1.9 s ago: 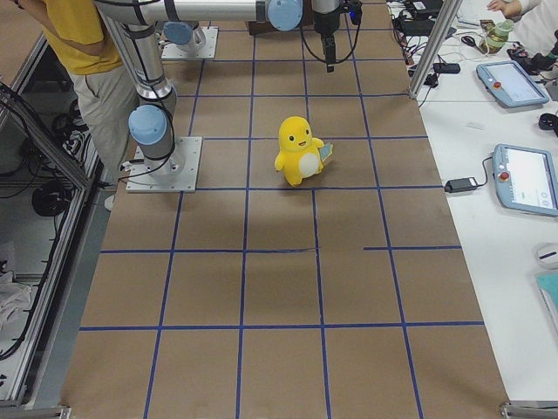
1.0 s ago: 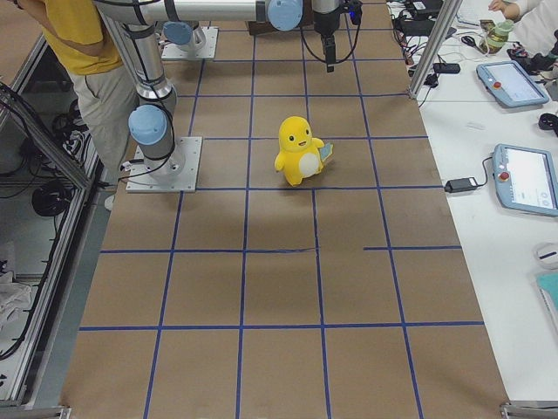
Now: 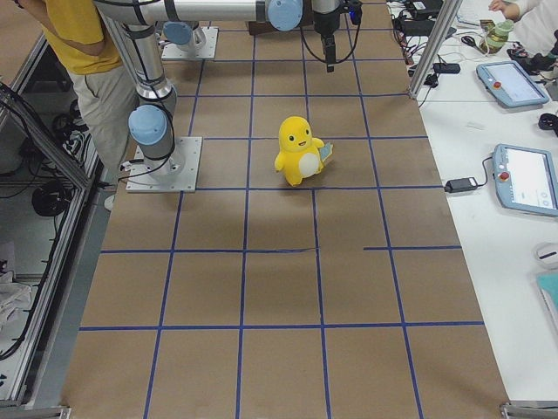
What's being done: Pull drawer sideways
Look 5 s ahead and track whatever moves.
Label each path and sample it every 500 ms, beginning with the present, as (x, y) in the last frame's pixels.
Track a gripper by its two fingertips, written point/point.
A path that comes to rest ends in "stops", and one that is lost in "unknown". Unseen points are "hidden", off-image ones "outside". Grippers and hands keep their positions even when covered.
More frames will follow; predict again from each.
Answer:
robot's left gripper: outside outside outside/(300, 9) (291, 6)/(292, 25) outside/(285, 19) outside/(282, 12) outside/(279, 7) outside/(281, 5) outside/(283, 5) outside/(284, 0) outside

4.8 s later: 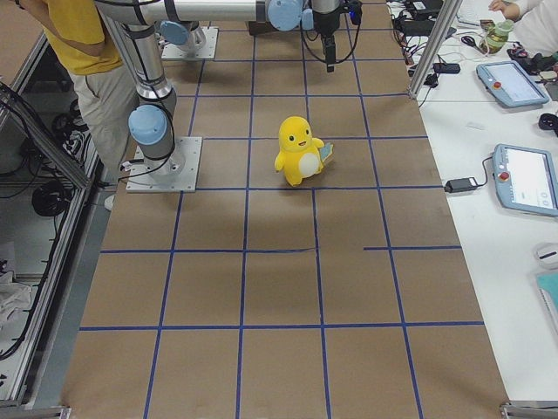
robot's left gripper: outside outside outside outside/(285, 0) outside/(286, 2) outside/(286, 4) (287, 1)/(286, 5) (289, 1)/(288, 6) (289, 3)/(288, 7) stops

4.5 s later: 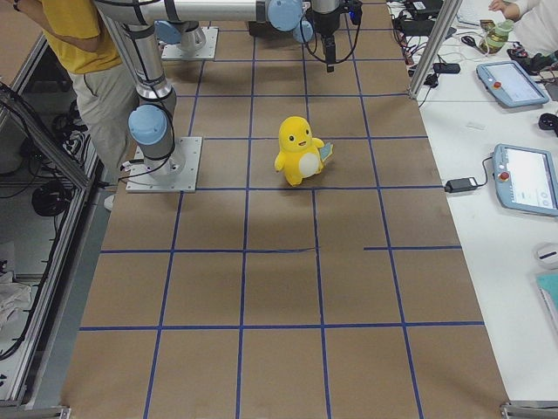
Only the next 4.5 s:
robot's left gripper: (291, 4)/(290, 8) (291, 5)/(290, 10) (291, 7)/(290, 12) (291, 9)/(290, 13) (291, 10)/(290, 14) outside/(291, 17) outside/(297, 13) outside/(301, 7) outside outside

